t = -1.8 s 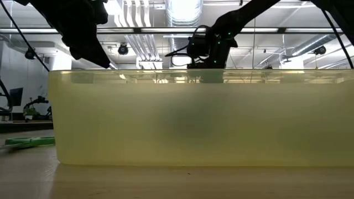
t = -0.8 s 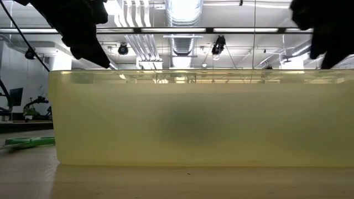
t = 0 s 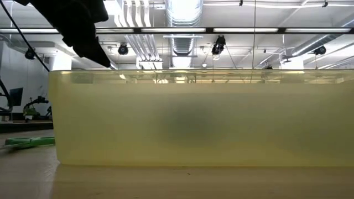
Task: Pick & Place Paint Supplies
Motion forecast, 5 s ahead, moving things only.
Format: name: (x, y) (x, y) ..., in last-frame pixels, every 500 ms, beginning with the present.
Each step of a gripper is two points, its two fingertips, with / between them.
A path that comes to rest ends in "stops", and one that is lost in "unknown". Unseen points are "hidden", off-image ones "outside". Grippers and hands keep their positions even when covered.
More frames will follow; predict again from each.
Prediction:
robot's left gripper: (110, 66)/(109, 64) (110, 66)/(108, 64) (108, 66)/(106, 63) (107, 64)/(104, 60) (107, 64)/(105, 60) (107, 64)/(105, 60) (111, 61)/(109, 57) (114, 59)/(113, 54) stops

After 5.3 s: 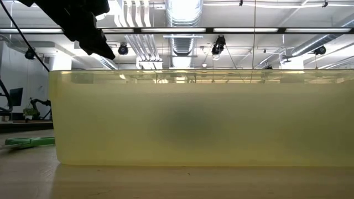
wooden-handled paintbrush: hidden hidden hidden hidden (309, 29) (235, 74) hidden hidden hidden hidden hidden
robot's left gripper: (114, 58)/(111, 54) (114, 58)/(111, 54) (114, 57)/(111, 54) (114, 58)/(111, 54) (115, 57)/(113, 52) (120, 54)/(119, 49) (123, 52)/(125, 48) (124, 51)/(126, 47) stops
robot's right gripper: outside outside outside outside (315, 27)/(315, 27) (233, 79)/(233, 79) (214, 103)/(214, 103) (209, 108)/(209, 108) (220, 99)/(225, 100) (288, 96)/(299, 100) outside

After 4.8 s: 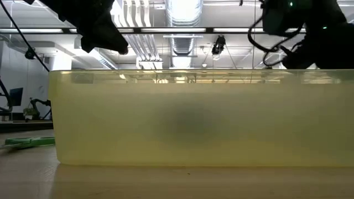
robot's left gripper: (125, 50)/(127, 46) (126, 51)/(127, 47) (128, 48)/(129, 44) (132, 42)/(134, 37) stops

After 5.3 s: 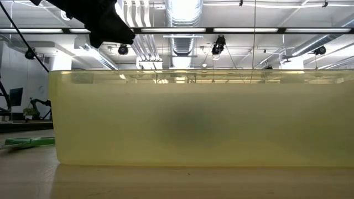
robot's right gripper: outside outside outside outside outside outside outside (341, 75)/(341, 75) (239, 87)/(239, 87) (208, 106)/(208, 106) (201, 104)/(201, 104)

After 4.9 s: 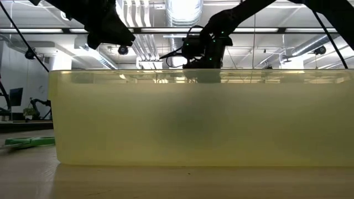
robot's left gripper: (132, 44)/(135, 39) (122, 56)/(123, 51) (81, 69)/(75, 64) (85, 70)/(80, 66) (89, 68)/(84, 63) (89, 68)/(84, 63) (91, 66)/(86, 61) (93, 62)/(89, 56) (95, 62)/(91, 56) (98, 61)/(95, 55) (99, 62)/(96, 56)
robot's right gripper: (202, 105)/(202, 105) (199, 87)/(202, 90) (242, 72)/(245, 78) (309, 70)/(313, 80) (300, 91)/(309, 98) (304, 104)/(314, 111) (321, 126)/(331, 130) (325, 106)/(335, 110) (318, 113)/(329, 115) (312, 108)/(322, 112) (301, 130)/(311, 132)

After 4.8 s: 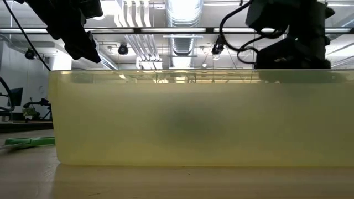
red paint bottle: hidden hidden (264, 76) (244, 35) (210, 3) (192, 1) (185, 1) (178, 1) hidden hidden hidden
robot's left gripper: (99, 62)/(96, 56) (99, 62)/(96, 56) (101, 60)/(97, 54) (141, 12)/(141, 4) outside outside outside outside outside outside outside
robot's right gripper: (298, 118)/(308, 121) (300, 136)/(310, 137) (283, 112)/(290, 114) (223, 18)/(226, 27) outside outside outside outside outside outside outside

